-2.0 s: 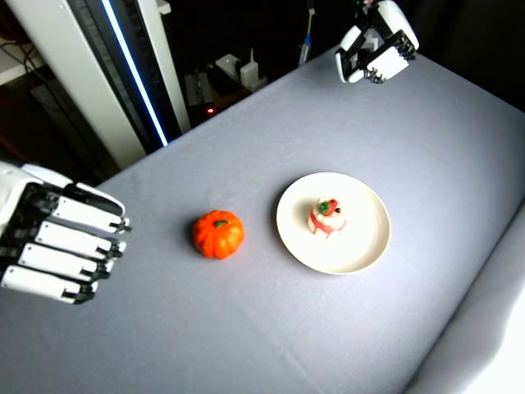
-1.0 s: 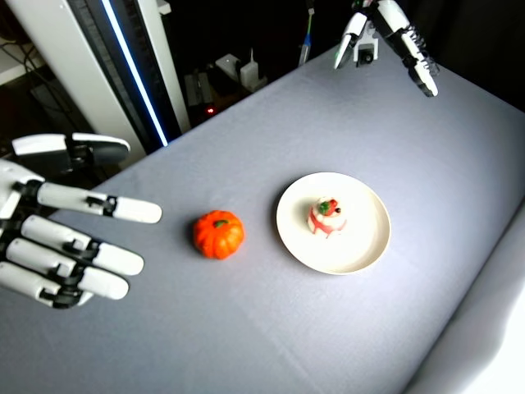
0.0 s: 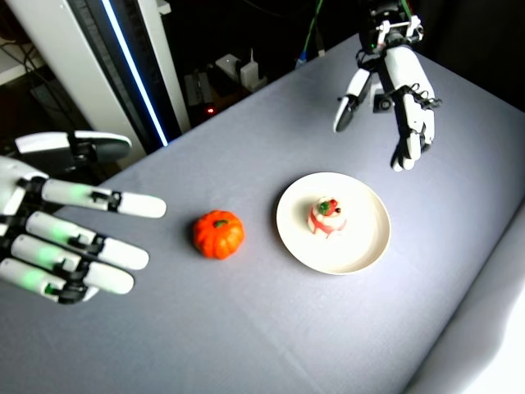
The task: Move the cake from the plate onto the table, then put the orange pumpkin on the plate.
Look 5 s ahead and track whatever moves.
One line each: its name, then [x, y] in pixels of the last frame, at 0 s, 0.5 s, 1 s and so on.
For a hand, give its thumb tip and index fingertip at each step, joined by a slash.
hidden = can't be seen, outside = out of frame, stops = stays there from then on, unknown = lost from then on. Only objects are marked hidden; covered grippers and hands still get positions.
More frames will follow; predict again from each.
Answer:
small red and white cake: [327, 217] [327, 217] [327, 217] [327, 217] [327, 217] [327, 218] [327, 218] [330, 220] [335, 213] [339, 210] [363, 191]
round white plate: [333, 223] [333, 223] [333, 223] [333, 223] [333, 223] [333, 223] [333, 223] [327, 221] [304, 210] [305, 210] [309, 213]
left robot hand: [130, 145]/[165, 209] [131, 147]/[168, 205] [130, 153]/[167, 210] [131, 149]/[171, 209] [133, 148]/[174, 209] [135, 147]/[175, 209] [136, 147]/[177, 209] [137, 143]/[182, 204] stops
right robot hand: [336, 131]/[398, 170] [329, 137]/[404, 185] [340, 153]/[383, 204] [350, 165]/[388, 222] [345, 177]/[380, 235] [328, 189]/[363, 246] [311, 201]/[346, 257] [311, 208]/[343, 258] [322, 203]/[339, 235] [326, 198]/[343, 231] [350, 180]/[366, 213]

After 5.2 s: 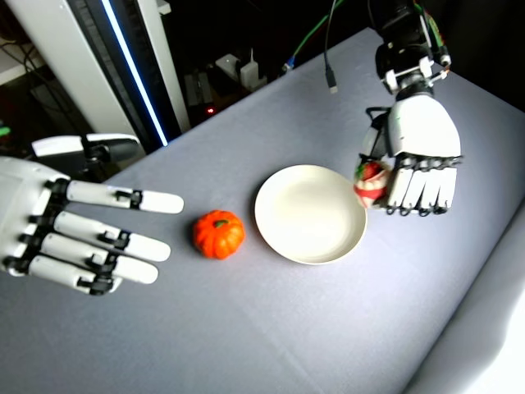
small red and white cake: [372, 183] [388, 156] [393, 133] [387, 108] [372, 100] [365, 111] [364, 122] [363, 132] stops
left robot hand: [139, 145]/[183, 204] [140, 146]/[184, 204] [140, 147]/[183, 206] [140, 147]/[183, 206] [141, 145]/[183, 205] [142, 146]/[183, 205] [143, 149]/[183, 206] [143, 152]/[183, 209] [154, 186]/[209, 250] [184, 216]/[242, 265] [191, 211]/[255, 248]
right robot hand: [359, 173]/[376, 206] [375, 147]/[392, 178] [379, 126]/[397, 155] [371, 107]/[391, 128] [354, 100]/[380, 123] [345, 107]/[380, 136] [344, 105]/[395, 132] [343, 95]/[415, 117] [372, 65]/[483, 73] [369, 63]/[477, 73] [368, 64]/[472, 76]

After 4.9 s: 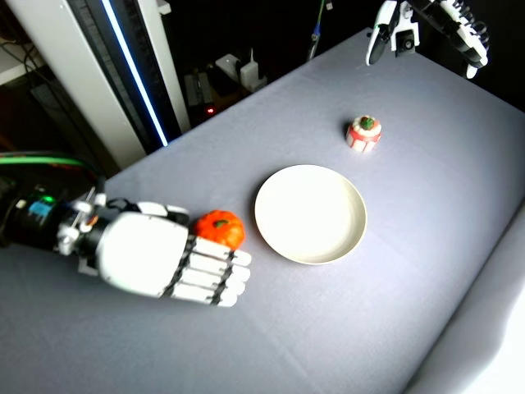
orange pumpkin: [218, 234] [218, 234] [219, 233] [221, 231] [222, 230] [215, 235] [235, 214] [263, 196] [284, 199] [298, 205] [301, 212]
left robot hand: [192, 218]/[250, 259] [193, 206]/[260, 236] [197, 211]/[258, 238] [202, 216]/[254, 242] [206, 213]/[254, 243] [199, 218]/[246, 249] [218, 199]/[265, 221] [247, 181]/[288, 195] [271, 182]/[309, 197] [285, 187]/[324, 201] [289, 191]/[332, 207]
right robot hand: [368, 64]/[470, 77] [365, 66]/[470, 78] [363, 68]/[467, 81] [363, 70]/[466, 81] [360, 72]/[459, 86] [359, 71]/[457, 88] [357, 73]/[455, 90] [352, 77]/[444, 98] [350, 83]/[439, 105] [349, 88]/[440, 109] [349, 90]/[433, 111]

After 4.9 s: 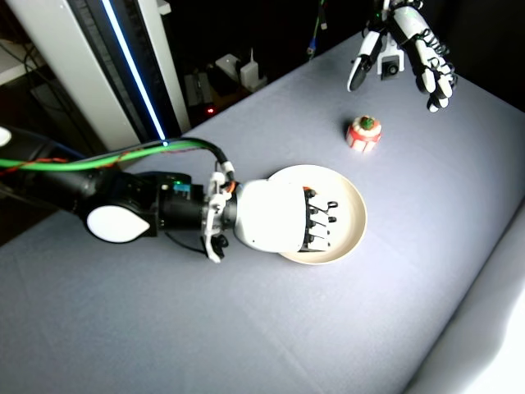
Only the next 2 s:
left robot hand: [289, 192]/[326, 209] [291, 189]/[356, 195] [291, 177]/[352, 181] [271, 169]/[343, 173] [222, 209]/[301, 228]
right robot hand: [349, 90]/[432, 111] [349, 89]/[436, 110] [349, 89]/[436, 110] [352, 84]/[441, 104] [363, 66]/[463, 70]

